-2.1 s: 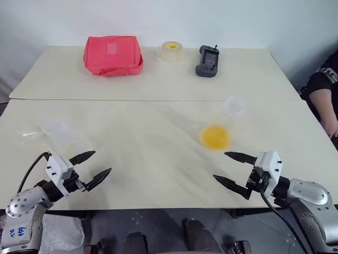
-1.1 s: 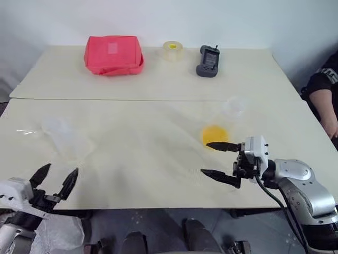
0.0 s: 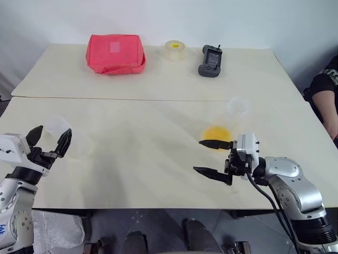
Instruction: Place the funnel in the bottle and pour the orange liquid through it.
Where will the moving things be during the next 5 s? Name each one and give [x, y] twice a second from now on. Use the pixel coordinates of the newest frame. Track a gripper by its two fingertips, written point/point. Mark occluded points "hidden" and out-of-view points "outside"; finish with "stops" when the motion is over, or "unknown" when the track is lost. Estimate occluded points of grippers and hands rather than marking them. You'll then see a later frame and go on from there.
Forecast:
small translucent plastic bottle: [70, 139] [89, 135] [132, 133] [154, 138] stops
clear plastic funnel: [35, 138] [40, 138] [53, 140] [61, 143] [61, 145] [53, 143] [47, 140] [44, 140] [40, 141] stops
left gripper: [43, 125]/[71, 129] [71, 125]/[90, 128] [123, 119]/[136, 131] [146, 123]/[156, 139] [137, 125]/[150, 145] [89, 121]/[109, 134] [49, 140]/[75, 141] [24, 148]/[52, 143] [7, 142]/[36, 136] [7, 146]/[33, 139] [31, 142]/[42, 141]
right gripper: [199, 142]/[193, 167] [201, 140]/[195, 166] [206, 138]/[199, 163] [209, 139]/[201, 164] [209, 139]/[202, 165] [205, 135]/[199, 162] [193, 135]/[190, 166] [182, 134]/[181, 167] [182, 128]/[180, 159] [184, 128]/[181, 158] [184, 124]/[181, 154]

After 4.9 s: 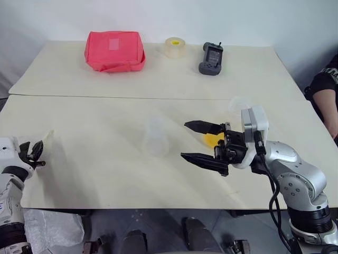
clear plastic funnel: [41, 142] [40, 138] [46, 116] [109, 95] [126, 97] [142, 100] [146, 105] [150, 109] [155, 114] [155, 117] [155, 117]
left gripper: [30, 141]/[42, 140] [36, 142]/[40, 142] [45, 120]/[48, 121] [108, 98]/[110, 101] [121, 98]/[123, 101] [134, 99]/[135, 102] [137, 105]/[137, 109] [141, 106]/[141, 113] [140, 99]/[138, 117] [127, 92]/[129, 119] [114, 108]/[120, 130]
right gripper: [184, 124]/[181, 154] [185, 122]/[180, 152] [189, 117]/[185, 148] [195, 117]/[190, 147] [199, 125]/[192, 153] [203, 133]/[193, 160] [203, 132]/[192, 158] [202, 127]/[191, 153] [217, 125]/[202, 147] [243, 125]/[221, 140] [251, 112]/[227, 122]

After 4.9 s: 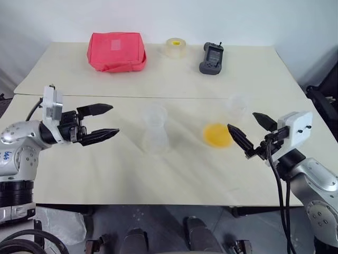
small translucent plastic bottle: [156, 139] [156, 139] [154, 138] [154, 138] [150, 138] [148, 139] [146, 139] stops
clear plastic funnel: [155, 117] [155, 117] [153, 118] [152, 118] [148, 118] [145, 119] [143, 120] stops
large clear conical flask: [226, 122] [227, 120] [225, 116] [207, 100] [190, 88] [182, 78] [174, 73] [168, 70] [165, 68] [161, 65] [161, 64]
left gripper: [114, 107]/[120, 130] [115, 111]/[121, 133] [117, 113]/[124, 135] [124, 114]/[130, 137] [130, 114]/[134, 138] [129, 113]/[133, 138] stops
right gripper: [252, 113]/[228, 124] [248, 105]/[223, 113] [238, 92]/[217, 100] [206, 77]/[190, 96] [174, 77]/[168, 99] [160, 77]/[158, 100] [149, 76]/[151, 101] [143, 78]/[146, 101] [139, 79]/[144, 100] [136, 80]/[143, 99] [136, 80]/[143, 99]

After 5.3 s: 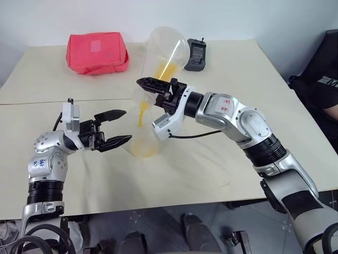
clear plastic funnel: [140, 120] [140, 120] [140, 120] [140, 120] [140, 120] [141, 120] [141, 120] [142, 120] [142, 120] [145, 119] [147, 118]
large clear conical flask: [161, 63] [160, 59] [160, 59] [159, 58] [158, 56] [161, 60] [182, 83] [195, 101] [198, 107] [202, 107] [205, 107]
left gripper: [126, 112]/[132, 136] [126, 111]/[132, 135] [125, 111]/[132, 135] [125, 110]/[131, 134] [125, 109]/[131, 133] [124, 109]/[130, 132] [120, 111]/[127, 133] [117, 112]/[125, 134] [117, 112]/[126, 135] [114, 111]/[124, 132] [109, 109]/[121, 128]
right gripper: [136, 81]/[144, 99] [134, 79]/[143, 97] [135, 79]/[143, 97] [134, 79]/[143, 97] [133, 79]/[142, 97] [141, 79]/[147, 95] [181, 77]/[172, 89] [207, 79]/[187, 88] [212, 81]/[190, 91] [218, 73]/[196, 90] [220, 69]/[200, 93]

